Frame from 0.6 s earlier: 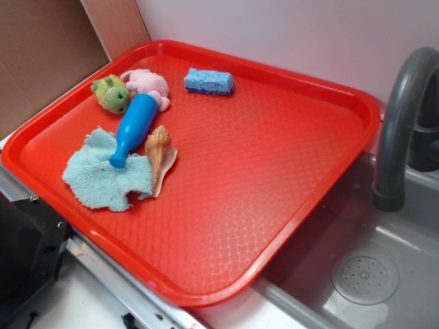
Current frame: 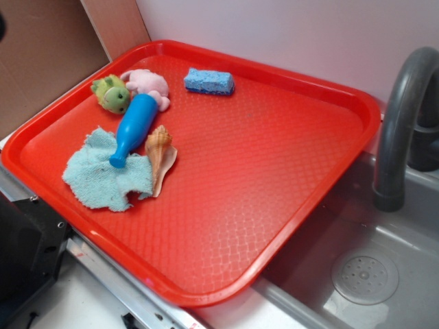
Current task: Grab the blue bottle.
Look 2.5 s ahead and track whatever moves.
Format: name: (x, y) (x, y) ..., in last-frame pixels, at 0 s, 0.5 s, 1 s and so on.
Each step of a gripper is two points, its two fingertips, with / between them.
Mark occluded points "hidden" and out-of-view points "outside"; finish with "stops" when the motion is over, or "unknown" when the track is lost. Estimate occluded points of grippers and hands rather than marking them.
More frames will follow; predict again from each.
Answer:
robot's right gripper: outside/(1, 25) (3, 35)/(63, 19) (82, 72)/(135, 60) (111, 109)/(159, 104) (112, 127)/(158, 123) (124, 132)/(160, 128)

